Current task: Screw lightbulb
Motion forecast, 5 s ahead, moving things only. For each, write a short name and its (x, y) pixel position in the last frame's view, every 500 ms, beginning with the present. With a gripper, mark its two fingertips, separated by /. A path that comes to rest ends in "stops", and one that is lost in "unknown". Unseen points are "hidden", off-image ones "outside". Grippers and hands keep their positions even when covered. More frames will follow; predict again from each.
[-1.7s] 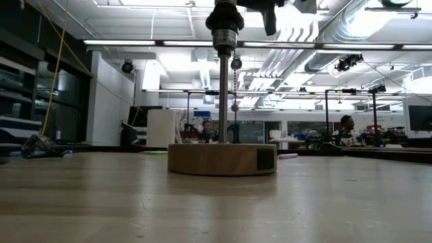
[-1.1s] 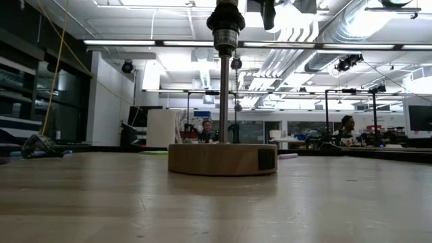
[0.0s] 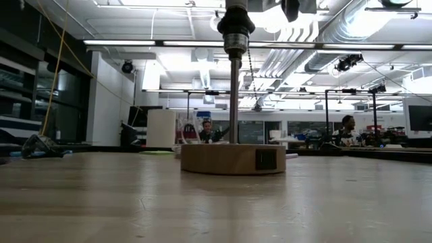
robot's left gripper: outside outside (184, 3)/(184, 3) outside outside outside outside (174, 15)/(174, 15) outside outside outside
robot's right gripper: outside outside outside (251, 4)/(251, 4) outside outside outside outside outside (228, 4)/(228, 4) outside

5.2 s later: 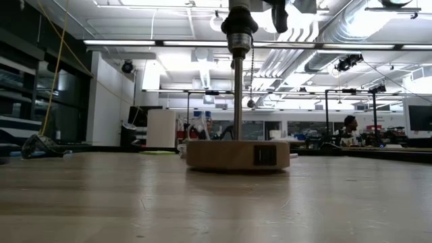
lamp with round wooden base: (238, 105) (229, 107) (225, 108) (225, 109) (225, 109) (225, 109) (226, 110) (231, 110) (232, 111) (228, 111) (227, 111)
white lightbulb: (240, 0) (231, 0) (227, 0) (226, 0) (226, 0) (227, 0) (229, 0) (232, 2) (233, 2) (228, 4) (227, 4)
bundled white power cord: (198, 144) (221, 145) (243, 145) (251, 145) (251, 145) (251, 145) (251, 145) (253, 145) (256, 145) (269, 146) (274, 146)
robot's left gripper: outside outside (181, 2)/(181, 2) outside outside outside outside outside outside (200, 4)/(200, 4) (185, 8)/(185, 8)
robot's right gripper: outside outside outside outside (226, 11)/(226, 11) outside outside outside (244, 2)/(244, 2) outside outside

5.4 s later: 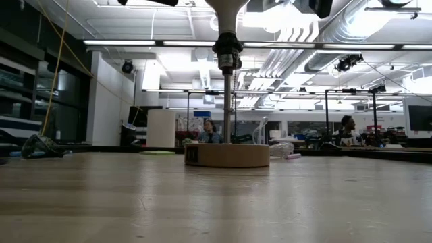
robot's left gripper: (176, 3)/(176, 3) (176, 3)/(176, 3) (178, 2)/(178, 2) outside outside outside outside outside outside outside outside
robot's right gripper: outside outside outside (268, 0)/(268, 0) (255, 3)/(255, 3) (230, 11)/(230, 11) (231, 3)/(231, 3) outside outside (246, 14)/(246, 14) (229, 13)/(229, 13)

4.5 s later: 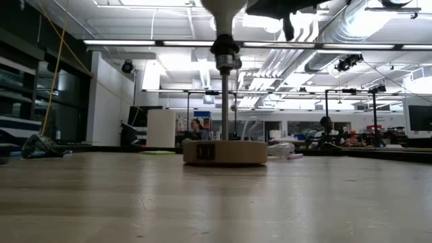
white lightbulb: (224, 5) (226, 7) (226, 7) (228, 16) (228, 17) (227, 18) (227, 18) (227, 18) (224, 18) stops
robot's left gripper: outside outside outside (225, 1)/(225, 1) (213, 5)/(213, 5) outside outside outside (217, 2)/(217, 2) (215, 9)/(215, 9) (212, 17)/(212, 17)
robot's right gripper: (246, 14)/(246, 14) (229, 13)/(229, 13) (229, 1)/(229, 1) outside outside (257, 1)/(257, 1) (236, 23)/(236, 23) (234, 20)/(234, 20) (233, 17)/(233, 17) (237, 12)/(237, 12) (240, 1)/(240, 1)

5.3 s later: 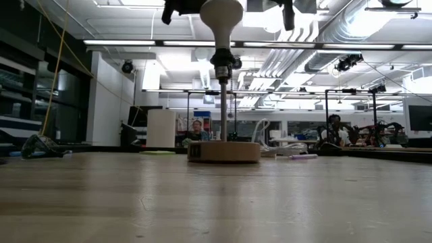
robot's left gripper: (214, 9)/(214, 9) outside outside (228, 4)/(228, 4) (225, 8)/(225, 8) (224, 11)/(224, 11) (225, 10)/(225, 10) outside outside outside outside
robot's right gripper: outside (250, 0)/(250, 0) (255, 21)/(255, 21) (257, 26)/(257, 26) (242, 21)/(242, 21) (242, 5)/(242, 5) outside outside (240, 7)/(240, 7) (224, 16)/(224, 16) (219, 22)/(219, 22)

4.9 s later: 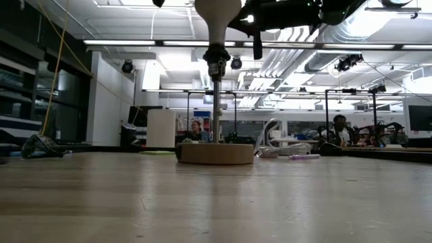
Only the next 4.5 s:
lamp with round wooden base: (216, 114) (218, 114) (217, 114) (223, 114) stops
white lightbulb: (217, 12) (219, 13) (220, 11) (223, 14) (222, 15) (221, 15) (224, 19) stops
bundled white power cord: (282, 146) (282, 146) (283, 146) (286, 146) (295, 146) stops
robot's left gripper: outside (222, 1)/(222, 1) (216, 16)/(216, 16) (214, 23)/(214, 23) (209, 33)/(209, 33) (207, 40)/(207, 40) (192, 39)/(192, 39) (217, 9)/(217, 9) (231, 30)/(231, 30) (230, 41)/(230, 41)
robot's right gripper: (219, 23)/(219, 23) (218, 17)/(218, 17) (221, 13)/(221, 13) (233, 10)/(233, 10) (234, 6)/(234, 6) outside outside (233, 18)/(233, 18) (225, 21)/(225, 21) (225, 5)/(225, 5)

